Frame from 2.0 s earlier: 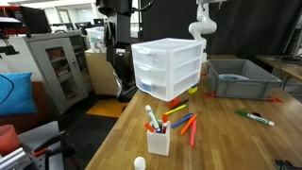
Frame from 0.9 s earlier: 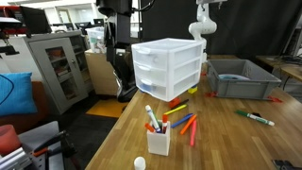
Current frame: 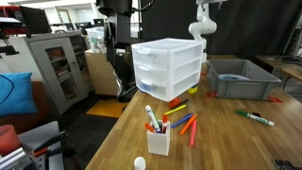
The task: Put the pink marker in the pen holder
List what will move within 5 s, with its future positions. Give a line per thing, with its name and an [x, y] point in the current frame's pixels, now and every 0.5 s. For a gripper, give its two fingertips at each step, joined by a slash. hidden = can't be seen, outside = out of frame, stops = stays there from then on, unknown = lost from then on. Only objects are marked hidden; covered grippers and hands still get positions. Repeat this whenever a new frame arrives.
black robot gripper: [111, 60]/[121, 59] [111, 60]/[121, 59] [118, 64]/[126, 66] [131, 73]/[139, 79] [140, 77]/[145, 84] [150, 77]/[153, 84] [164, 86]/[167, 95] [178, 95]/[181, 106] [181, 98]/[182, 109] [183, 104]/[182, 114] [184, 107]/[185, 117]

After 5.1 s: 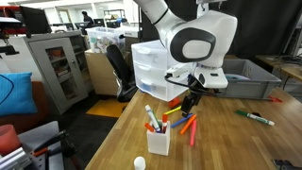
pink marker: [193, 133] [193, 133] [193, 133] [193, 133] [193, 133] [195, 134] [200, 135] [202, 134] [204, 134] [216, 128] [226, 127]
black robot gripper: [184, 108]/[186, 117] [185, 113]/[194, 117] [186, 118]/[201, 116] [187, 124]/[208, 119] [189, 133]/[211, 129] [193, 135]/[214, 132] [197, 136]/[210, 133] [200, 134]/[204, 133] [202, 134]/[206, 133] [213, 127]/[217, 126] [222, 125]/[227, 124]

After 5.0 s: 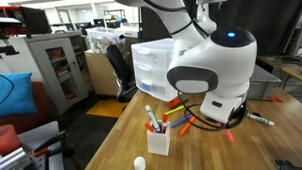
pink marker: [226, 127] [214, 109] hidden hidden hidden hidden hidden hidden hidden [158, 113] [159, 115]
black robot gripper: [222, 125]/[227, 124] [211, 108]/[216, 107] [183, 105]/[188, 104] [169, 97]/[175, 95] [168, 95]/[173, 93] [166, 96]/[171, 94] [163, 96]/[168, 95] [160, 97]/[166, 96] [157, 103]/[164, 102] [155, 111]/[164, 109] [150, 116]/[169, 114]

